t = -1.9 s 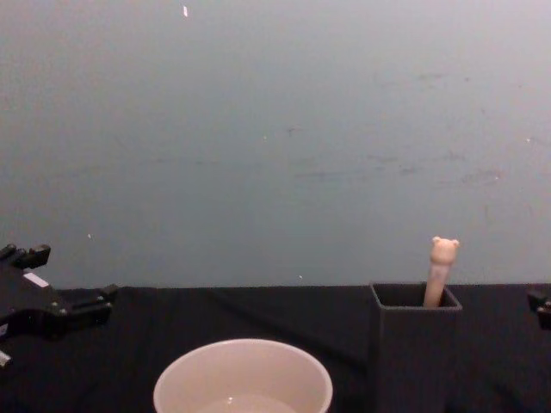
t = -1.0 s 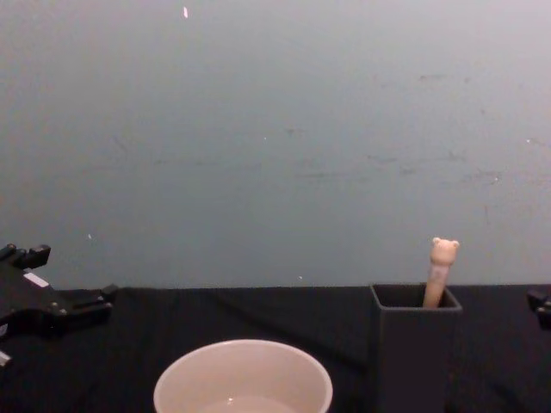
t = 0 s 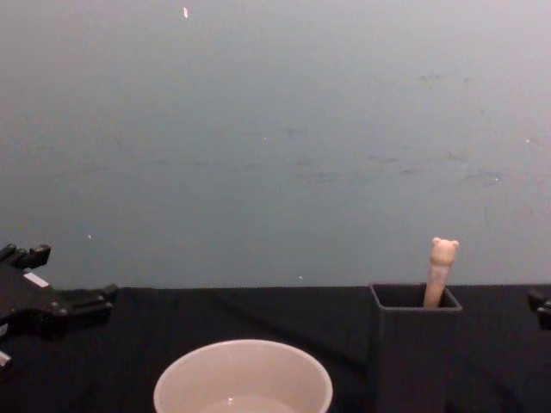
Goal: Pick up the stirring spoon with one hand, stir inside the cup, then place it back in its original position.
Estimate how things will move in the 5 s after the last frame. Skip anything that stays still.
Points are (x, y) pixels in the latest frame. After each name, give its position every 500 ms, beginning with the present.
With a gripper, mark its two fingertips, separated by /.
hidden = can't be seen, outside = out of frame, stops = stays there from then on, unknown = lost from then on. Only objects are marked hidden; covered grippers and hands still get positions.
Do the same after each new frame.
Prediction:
spoon with bear-shaped handle: (427, 322) (427, 322) (427, 322) (427, 322) (427, 322) (427, 322) (426, 323) (425, 323) (425, 326) (423, 316) (430, 251)
robot's right gripper: (538, 299)/outside (531, 288)/outside (494, 273)/(536, 246) (442, 278)/(473, 244) (417, 277)/(446, 244) (403, 278)/(434, 245) (400, 279)/(431, 245) (404, 272)/(426, 248) (414, 264)/(422, 256) (414, 262)/(421, 254) (426, 185)/(433, 179)

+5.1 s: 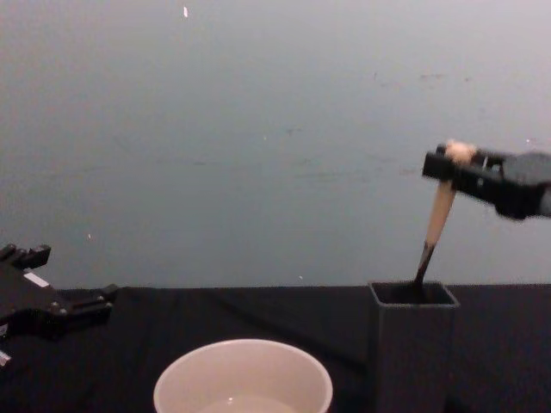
spoon with bear-shaped handle: (431, 236) (423, 184) (374, 169) (300, 213) (266, 278) (248, 321) (249, 334) (273, 336) (273, 360) (244, 343) (256, 324)
robot's right gripper: (431, 166)/(439, 161) (444, 92)/(453, 88) (383, 91)/(393, 87) (296, 134)/(306, 128) (259, 202)/(268, 194) (233, 251)/(243, 241) (230, 266)/(240, 255) (262, 263)/(272, 253) (259, 291)/(269, 279) (220, 282)/(231, 271) (237, 258)/(247, 249)

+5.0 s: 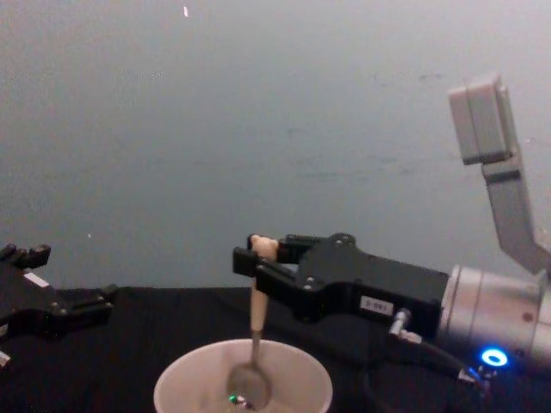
spoon with bear-shaped handle: (256, 324) (292, 324) (268, 359) (240, 345) (260, 332) (275, 338) (245, 364) (225, 341) (256, 332) (280, 336) (274, 335)
robot's right gripper: (237, 258)/(247, 249) (280, 254)/(290, 244) (259, 284)/(269, 272) (224, 273)/(235, 263) (246, 261)/(257, 252) (273, 267)/(283, 257) (247, 305)/(257, 293) (208, 269)/(220, 258) (240, 261)/(251, 252) (272, 274)/(282, 264) (232, 298)/(243, 286)

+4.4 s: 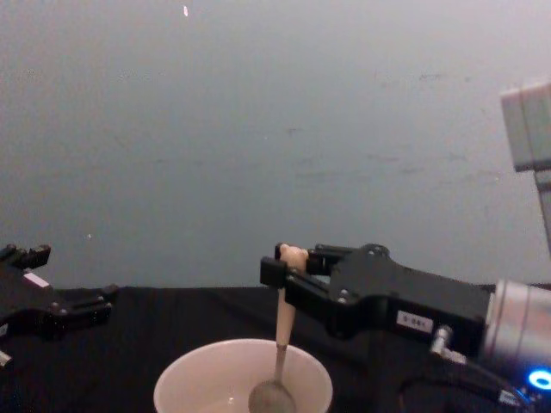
spoon with bear-shaped handle: (282, 336) (275, 335) (268, 334) (262, 332) (303, 255) (344, 177) (412, 156) (439, 192) (431, 245) (420, 290) (420, 309)
robot's right gripper: (268, 266)/(279, 257) (248, 298)/(258, 286) (215, 275)/(226, 265) (250, 264)/(261, 255) (268, 220)/(279, 212) (332, 101)/(343, 96) (418, 66)/(428, 61) (442, 117)/(451, 110) (430, 162)/(439, 155) (409, 220)/(419, 214) (405, 250)/(415, 243)

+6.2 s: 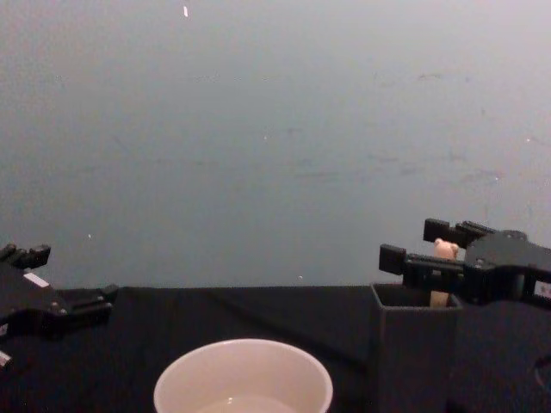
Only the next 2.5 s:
robot's right gripper: (387, 257)/(429, 230) (390, 221)/(436, 196) (463, 154)/(527, 141) (468, 268)/(533, 251) (468, 261)/(533, 245) (469, 260)/(533, 243)

